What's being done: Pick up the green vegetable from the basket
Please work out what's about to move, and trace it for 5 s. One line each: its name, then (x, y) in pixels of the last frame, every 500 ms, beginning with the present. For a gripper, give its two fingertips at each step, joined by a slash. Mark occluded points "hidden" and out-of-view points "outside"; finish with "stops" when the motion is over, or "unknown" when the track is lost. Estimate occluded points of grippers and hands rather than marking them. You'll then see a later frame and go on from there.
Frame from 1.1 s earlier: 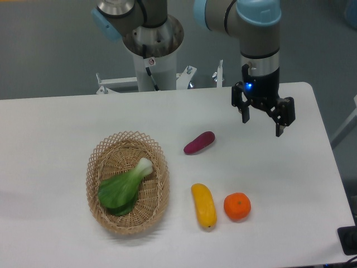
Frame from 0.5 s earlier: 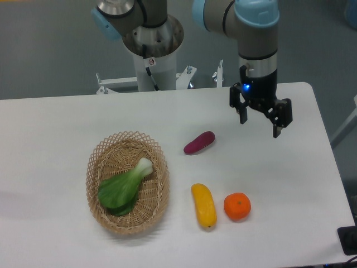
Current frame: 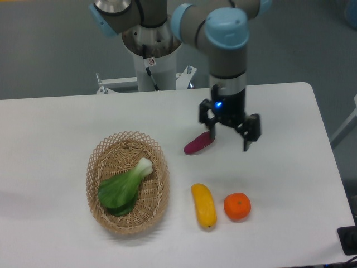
green bok choy: (123, 188) (123, 188) (123, 188) (123, 188) (123, 188) (124, 190) (126, 195) (145, 198) (193, 189) (227, 182) (250, 179)
gripper: (244, 150)/(213, 139) (188, 170)/(160, 157) (159, 172)/(135, 156) (154, 173)/(132, 157) (153, 177)/(132, 162) (148, 176)/(138, 168) (148, 177)/(140, 171) (167, 179)/(157, 174) (214, 173)/(203, 167) (271, 157)/(259, 152) (277, 158)/(264, 153)

